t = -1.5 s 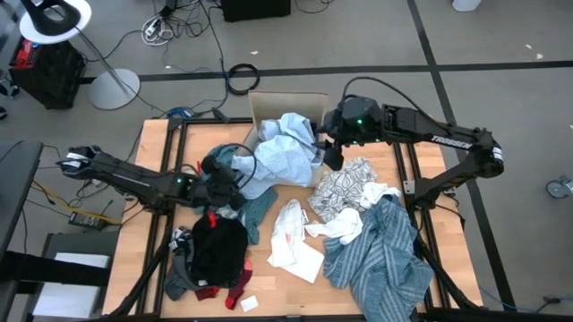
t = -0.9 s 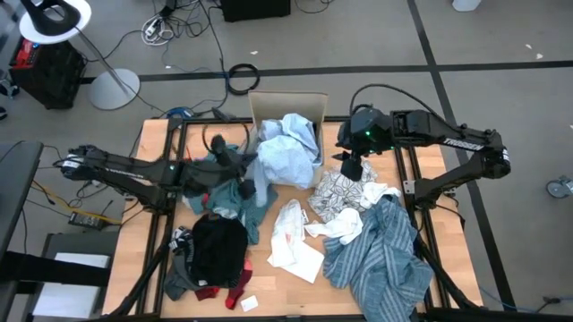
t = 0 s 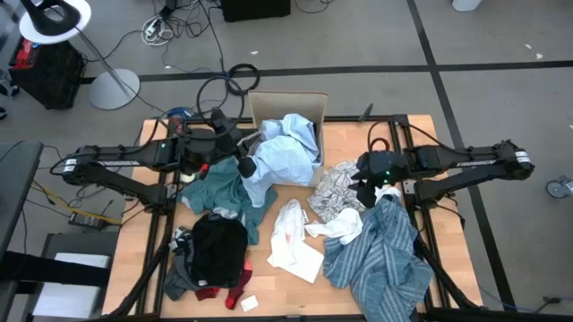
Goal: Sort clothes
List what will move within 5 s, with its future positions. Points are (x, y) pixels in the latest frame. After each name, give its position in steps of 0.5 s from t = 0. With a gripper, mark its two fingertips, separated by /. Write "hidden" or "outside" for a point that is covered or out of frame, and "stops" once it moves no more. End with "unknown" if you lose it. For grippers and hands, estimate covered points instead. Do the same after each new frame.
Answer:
light blue shirt: (282, 156) (282, 155) (282, 155) (283, 149) (284, 139) (285, 137) (286, 140) (285, 140) (283, 140) (276, 139) (271, 138)
beige storage bin: (284, 139) (284, 139) (284, 139) (284, 139) (283, 139) (283, 139) (283, 139) (283, 139) (282, 139) (276, 138) (270, 137)
robot's left gripper: (257, 129)/(260, 133) (251, 153)/(257, 163) (253, 170)/(259, 178) (254, 164)/(254, 165) (269, 110)/(269, 110) (272, 93)/(272, 93) (278, 119)/(282, 125) (277, 123)/(282, 133) (286, 131)/(291, 139) (254, 132)/(258, 135) (263, 128)/(266, 131)

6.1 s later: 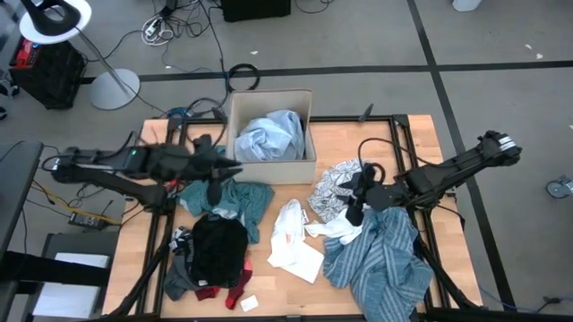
white cloth: (294, 243) (294, 243) (294, 243) (294, 243) (294, 243) (294, 243) (294, 243) (294, 243) (294, 243) (283, 196) (278, 142)
robot's left gripper: (241, 163)/(242, 169) (241, 191)/(241, 196) (243, 199)/(243, 204) (242, 205)/(242, 210) stops
robot's right gripper: (335, 197)/(338, 188) (307, 217)/(309, 208) (289, 220)/(289, 211) (284, 224)/(283, 217) (284, 219)/(283, 214) (284, 216)/(283, 212) (288, 204)/(288, 204) (288, 220)/(287, 213) (287, 217)/(287, 216) (293, 182)/(293, 181) (288, 119)/(289, 119)

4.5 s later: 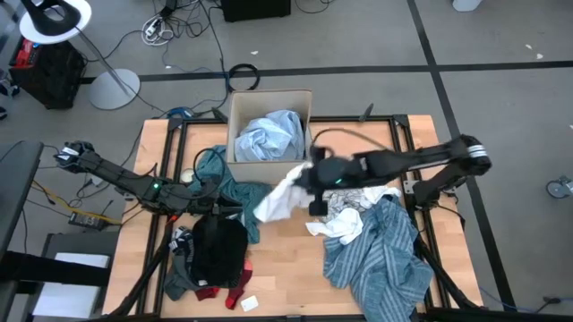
white cloth: (283, 196) (278, 142) (275, 124) (276, 139) stops
grey-white patterned garment: (342, 189) (342, 189) (342, 189) (342, 189) (342, 189) (342, 189) (342, 189) (340, 190) (338, 184) (328, 153) (299, 127)
robot's left gripper: (242, 205)/(242, 210) (243, 205)/(243, 210) (244, 207)/(244, 211) (244, 207)/(244, 211) (244, 206)/(244, 211) (244, 204)/(244, 209) (244, 204)/(244, 209) (244, 204)/(244, 209) (243, 200)/(244, 205) (240, 194)/(241, 199) (230, 178)/(233, 182)
robot's right gripper: (293, 182)/(293, 181) (288, 119)/(289, 119) (288, 100)/(289, 98) (288, 113)/(292, 106) (324, 141)/(328, 132) (339, 175)/(343, 166) (337, 182)/(341, 173) (343, 187)/(344, 186) (347, 164)/(348, 163) (336, 121)/(336, 120) (297, 85)/(297, 84)

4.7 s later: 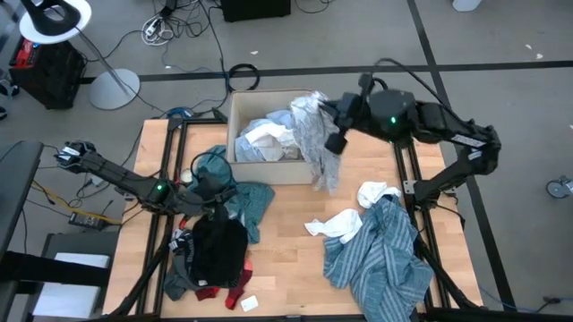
grey-white patterned garment: (315, 137) (287, 121) (269, 88) (277, 127) (280, 141) stops
teal checked shirt: (226, 192) (226, 192) (226, 192) (226, 192) (226, 192) (226, 192) (226, 192) (226, 192) (226, 191) (226, 187) (235, 158)
robot's left gripper: (235, 186)/(238, 191) (228, 178)/(231, 181) (229, 174)/(231, 176) (238, 173)/(239, 177) (239, 178)/(241, 181) (227, 182)/(229, 185) (216, 193)/(219, 196) (223, 192)/(223, 193) (216, 158)/(216, 158) (227, 111)/(227, 111) (268, 35)/(268, 35)
robot's right gripper: (321, 102)/(321, 102) (283, 70)/(283, 69) (278, 23)/(279, 23) (279, 112)/(279, 111) (275, 135)/(278, 127) (293, 128)/(297, 115) (322, 130)/(327, 117) (351, 148)/(357, 137) (335, 183)/(339, 174) (330, 189)/(334, 181) (328, 190)/(331, 181)

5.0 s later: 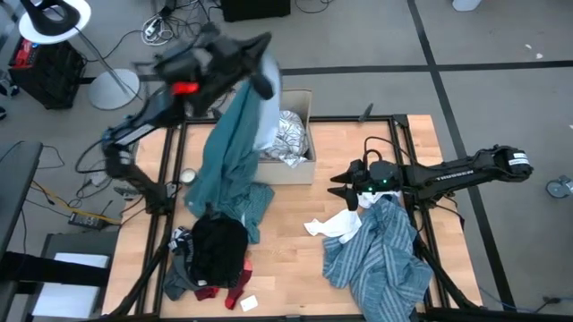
teal checked shirt: (235, 158) (238, 174) (240, 172) (242, 171) (242, 171) (242, 170) (245, 167) (251, 147) (258, 147) (263, 157) (264, 160)
robot's left gripper: (268, 35)/(268, 35) (281, 96)/(281, 97) (263, 110)/(267, 118) (231, 138)/(236, 147) (217, 176)/(223, 183) (218, 183)/(224, 188) (225, 172)/(226, 172) (236, 82)/(236, 82) (265, 56)/(265, 56) (273, 124)/(275, 126) (279, 139)/(283, 143)

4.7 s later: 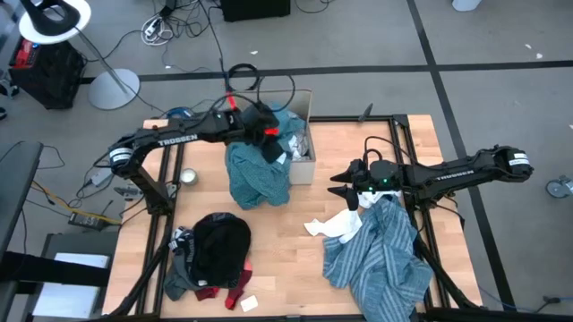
teal checked shirt: (263, 159) (265, 160) (267, 161) (268, 161) (268, 161) (268, 161) (268, 161) (268, 159) (272, 147) (277, 144) (277, 142)
robot's left gripper: (273, 133)/(277, 138) (280, 146)/(284, 150) (285, 134)/(289, 138) (264, 133)/(268, 139) (249, 184)/(253, 191) (241, 200)/(242, 202) (247, 199)/(247, 199) (266, 188)/(266, 188) (272, 157)/(272, 157) (266, 115)/(266, 115) (257, 129)/(257, 129)
robot's right gripper: (328, 190)/(330, 180) (328, 190)/(330, 180) (328, 190)/(330, 180) (328, 192)/(330, 182) (322, 205)/(324, 194) (303, 204)/(306, 191) (291, 193)/(291, 192) (273, 189)/(273, 188) (273, 156)/(273, 156) (284, 113)/(284, 113) (286, 133)/(286, 133)

